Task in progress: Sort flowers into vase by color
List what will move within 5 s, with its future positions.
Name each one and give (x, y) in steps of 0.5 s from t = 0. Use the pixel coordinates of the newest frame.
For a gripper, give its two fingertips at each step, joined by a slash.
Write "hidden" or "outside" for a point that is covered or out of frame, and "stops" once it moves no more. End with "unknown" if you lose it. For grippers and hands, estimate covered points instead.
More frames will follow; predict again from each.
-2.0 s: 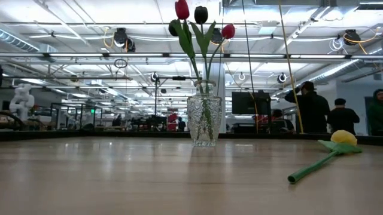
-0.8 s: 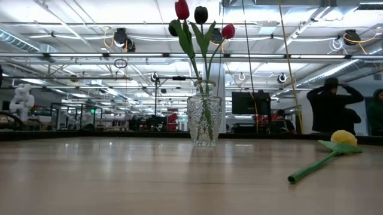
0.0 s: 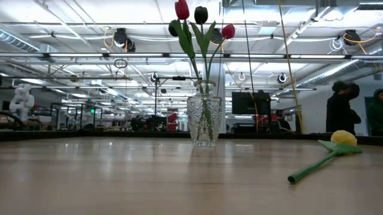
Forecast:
robot's left gripper: outside outside (147, 3)/outside (139, 11)/(136, 3) stops

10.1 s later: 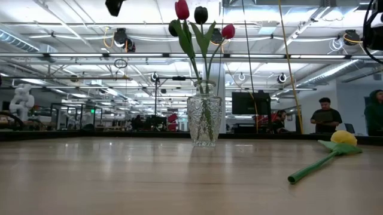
yellow tulip: (333, 152) (333, 152) (333, 152) (333, 152) (333, 152) (332, 152) (330, 152) (316, 58) hidden hidden hidden
robot's left gripper: outside outside outside (308, 77)/(326, 66) (302, 98)/(334, 84) (313, 137)/(354, 131) (318, 156)/(332, 157) (319, 54)/(319, 54) outside outside outside

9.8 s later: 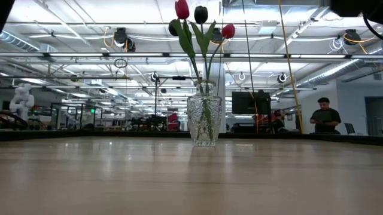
robot's left gripper: outside outside outside outside outside outside outside outside outside (162, 30)/(162, 30) (126, 47)/(126, 47)

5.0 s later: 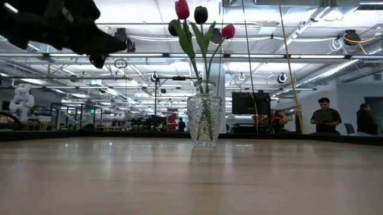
robot's left gripper: (126, 47)/(126, 47) (110, 72)/(110, 72) (99, 62)/(99, 62) stops

